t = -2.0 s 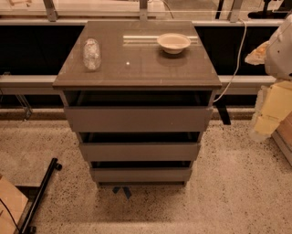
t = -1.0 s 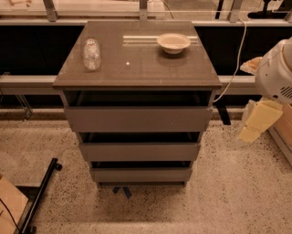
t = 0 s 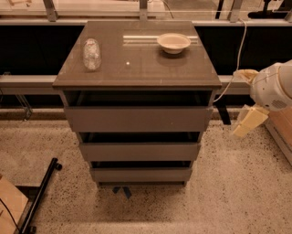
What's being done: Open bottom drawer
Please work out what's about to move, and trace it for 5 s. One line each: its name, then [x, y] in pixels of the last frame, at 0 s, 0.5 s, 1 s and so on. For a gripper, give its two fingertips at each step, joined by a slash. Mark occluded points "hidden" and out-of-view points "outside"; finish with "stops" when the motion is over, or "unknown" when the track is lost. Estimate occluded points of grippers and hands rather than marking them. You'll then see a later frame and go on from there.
robot gripper with yellow fingers: [234, 74]/[235, 136] [235, 86]/[231, 151] [227, 106]/[219, 168] [222, 113]/[214, 172] [215, 120]/[207, 174] [208, 125]/[199, 176] [202, 130]/[191, 178] [202, 134]/[192, 181] [200, 142]/[193, 188] [197, 150]/[192, 192] [193, 154]/[188, 194]

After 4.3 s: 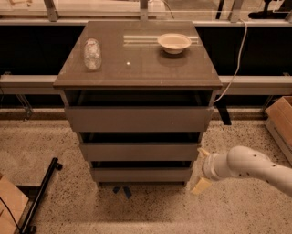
robot gripper with yellow fingers: [198, 149]/[193, 192] [194, 153]/[189, 193] [190, 156]/[185, 195] [186, 160]/[180, 196] [182, 163]/[174, 198] [177, 164]/[169, 196] [173, 164]/[165, 194] [170, 163]/[162, 191] [169, 164]/[161, 187] [167, 166]/[162, 181] [165, 170]/[163, 180]

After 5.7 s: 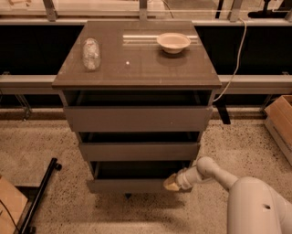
grey bottom drawer: [140, 179] [140, 179] [140, 179] [140, 179] [140, 179] [140, 179] [140, 179] [140, 180] [140, 182] [140, 184] [140, 185]
robot gripper with yellow fingers: [164, 183]/[165, 186] [163, 195]/[164, 198] [161, 197]/[163, 200] [160, 187]/[161, 195] [163, 174]/[161, 193] [170, 167]/[163, 197] [171, 172]/[163, 200] [173, 176]/[164, 205] [175, 181]/[165, 209] [176, 185]/[166, 212] [176, 186]/[166, 213]

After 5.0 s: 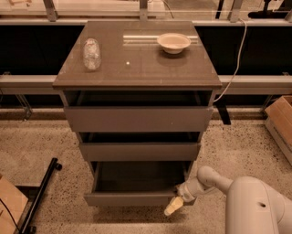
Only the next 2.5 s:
grey bottom drawer: [140, 185] [140, 185] [140, 186] [140, 192] [141, 195] [140, 197]
robot gripper with yellow fingers: [176, 186]/[166, 213] [175, 187]/[165, 213] [174, 191]/[166, 209] [174, 202]/[171, 214] [176, 208]/[174, 219] [181, 212]/[174, 229]

